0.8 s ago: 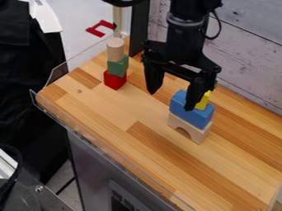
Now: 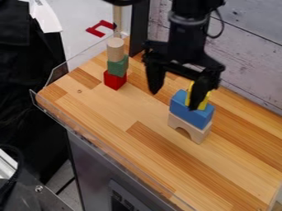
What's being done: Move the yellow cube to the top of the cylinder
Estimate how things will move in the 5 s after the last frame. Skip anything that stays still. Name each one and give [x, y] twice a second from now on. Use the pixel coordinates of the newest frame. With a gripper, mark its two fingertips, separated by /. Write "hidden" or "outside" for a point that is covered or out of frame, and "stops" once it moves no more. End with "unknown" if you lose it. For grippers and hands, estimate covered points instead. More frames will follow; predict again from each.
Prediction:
yellow cube: [198, 95] [198, 95] [198, 95] [198, 95] [198, 95] [197, 94] [193, 93] [175, 67] [139, 36] [119, 26] [116, 28]
black robot gripper: [154, 93]/[192, 109] [178, 84]/[216, 100] [187, 82]/[226, 98] [185, 82]/[225, 96] [181, 84]/[221, 95] [178, 89]/[213, 100] [176, 94]/[204, 104] [160, 72]/[187, 77] [125, 41]/[150, 45] [106, 31]/[130, 35] [102, 33]/[126, 37]

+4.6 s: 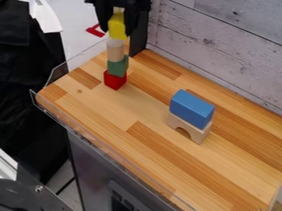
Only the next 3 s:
yellow cube: [118, 26] [115, 28] [112, 31] [112, 33] stops
black robot gripper: [105, 31]/[129, 35] [102, 33]/[125, 37] [99, 36]/[121, 39] [96, 35]/[123, 38] [95, 33]/[128, 36] [103, 21]/[140, 29] [130, 30]/[168, 43]

